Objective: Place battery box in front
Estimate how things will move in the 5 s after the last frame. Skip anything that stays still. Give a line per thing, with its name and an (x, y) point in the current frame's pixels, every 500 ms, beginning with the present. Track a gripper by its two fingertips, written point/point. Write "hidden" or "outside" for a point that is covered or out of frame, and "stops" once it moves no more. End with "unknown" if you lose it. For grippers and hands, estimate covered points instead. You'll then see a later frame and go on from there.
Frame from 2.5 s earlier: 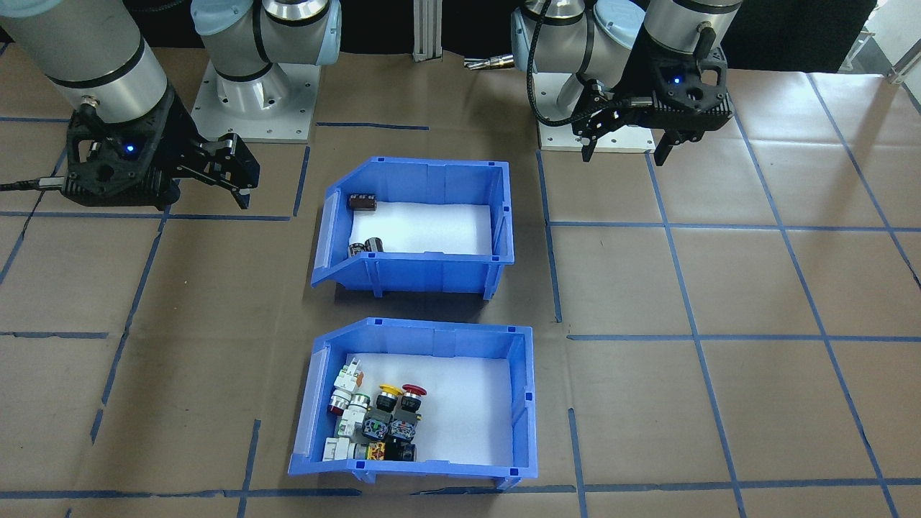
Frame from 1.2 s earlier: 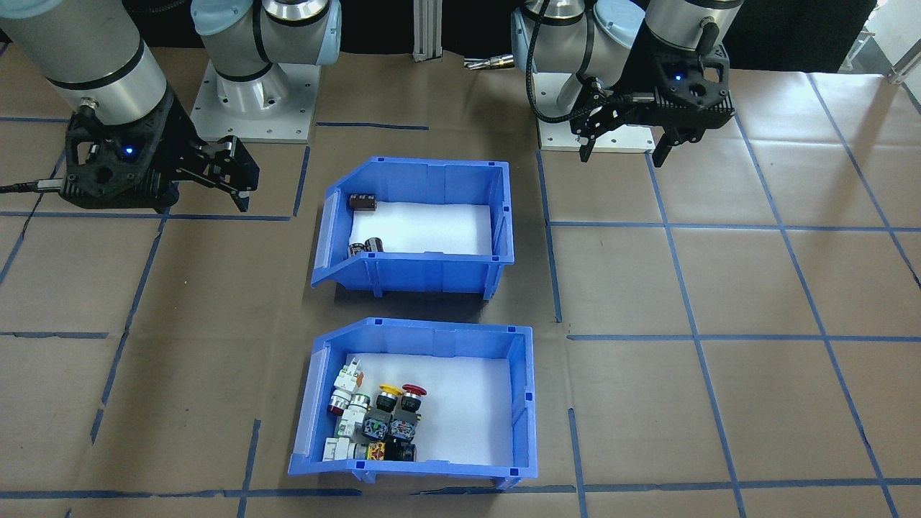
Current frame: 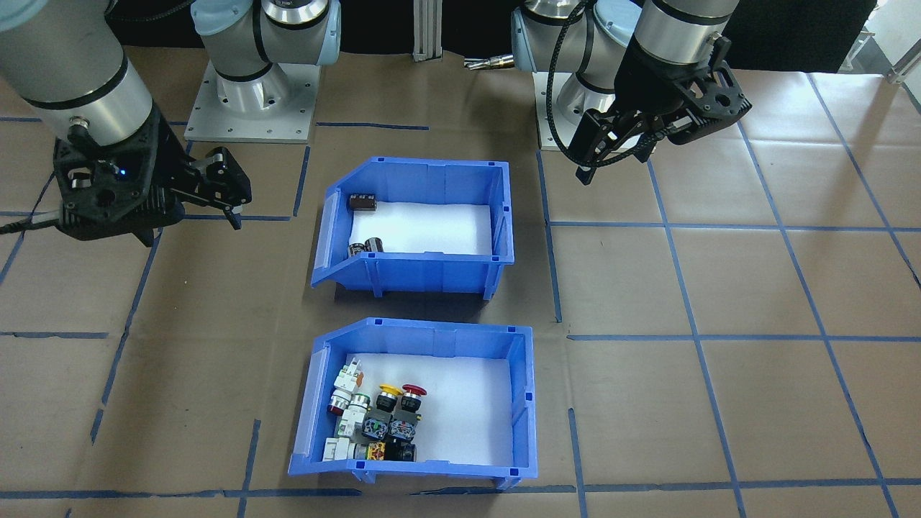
blue bin with dark batteries: (416, 227) (416, 227) (416, 227) (416, 227) (416, 227) (416, 227) (416, 227) (415, 228) (412, 231) (447, 240) (492, 251)
blue bin with push buttons: (417, 400) (417, 400) (417, 400) (417, 400) (417, 400) (417, 400) (417, 400) (417, 401) (415, 404) (342, 408) (248, 414)
left gripper: (236, 227)/(148, 245) (276, 278)/(210, 311) (320, 323)/(276, 371) (396, 300)/(374, 350) (434, 308)/(421, 358) (469, 317)/(463, 366) (464, 320)/(458, 367) (458, 328)/(454, 366) (453, 342)/(451, 360) (375, 340)/(373, 353) (277, 334)/(273, 347)
right gripper: (584, 183)/(643, 161) (532, 160)/(576, 137) (481, 139)/(512, 115) (457, 137)/(477, 111) (461, 148)/(476, 119) (466, 159)/(476, 127) (463, 171)/(472, 140) (461, 178)/(467, 152) (459, 176)/(463, 163) (484, 185)/(488, 175) (517, 197)/(522, 187)

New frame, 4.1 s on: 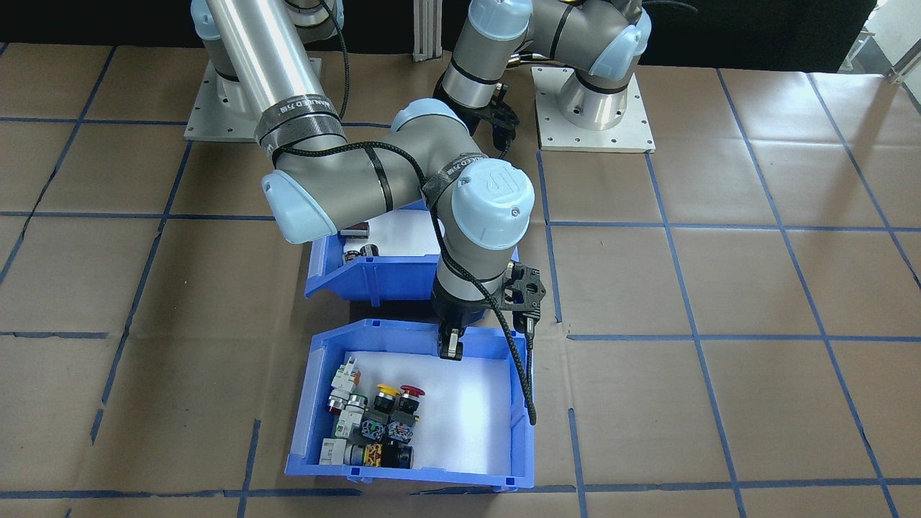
blue bin with dark batteries: (412, 232) (457, 243) (502, 254) (524, 278) (478, 341) (433, 404) (408, 421) (389, 426) (382, 423) (383, 416) (383, 416)
blue bin with push buttons: (414, 404) (320, 410) (227, 415) (152, 404) (131, 345) (111, 287) (115, 264) (126, 250) (143, 238) (163, 228) (203, 224)
left gripper: (452, 345)/(450, 358) (353, 339)/(350, 352) (255, 333)/(250, 346) (174, 315)/(168, 328) (145, 266)/(139, 277) (115, 216)/(110, 226) (121, 196)/(116, 206) (135, 183)/(132, 194) (153, 174)/(150, 184) (173, 167)/(170, 176) (212, 163)/(209, 172)
right gripper: (459, 176)/(462, 165) (492, 188)/(496, 178) (524, 200)/(529, 190) (539, 224)/(545, 214) (502, 286)/(508, 273) (465, 347)/(471, 333) (439, 373)/(448, 347) (415, 390)/(429, 349) (417, 376)/(437, 330) (437, 341)/(464, 298) (486, 291)/(540, 265)

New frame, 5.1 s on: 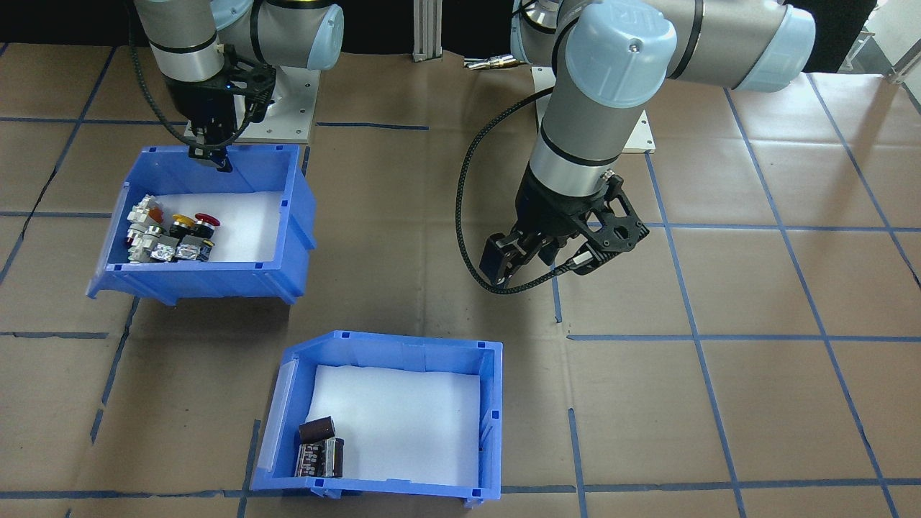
blue bin with push buttons: (209, 223) (269, 224) (326, 225) (348, 229) (367, 232) stops
left gripper: (217, 163)/(214, 171) (285, 165)/(283, 173) (350, 167)/(347, 176) (373, 172)/(370, 181) (389, 174)/(386, 185) (377, 162)/(367, 183) (365, 151)/(348, 180) (345, 144)/(318, 181) (283, 162)/(222, 197) (265, 174)/(195, 189) (249, 185)/(171, 182)
right gripper: (494, 283)/(551, 260) (516, 223)/(580, 218) (537, 167)/(608, 178) (546, 164)/(616, 174) (555, 160)/(625, 169) (567, 151)/(639, 158) (579, 143)/(652, 147) (590, 136)/(663, 137) stops

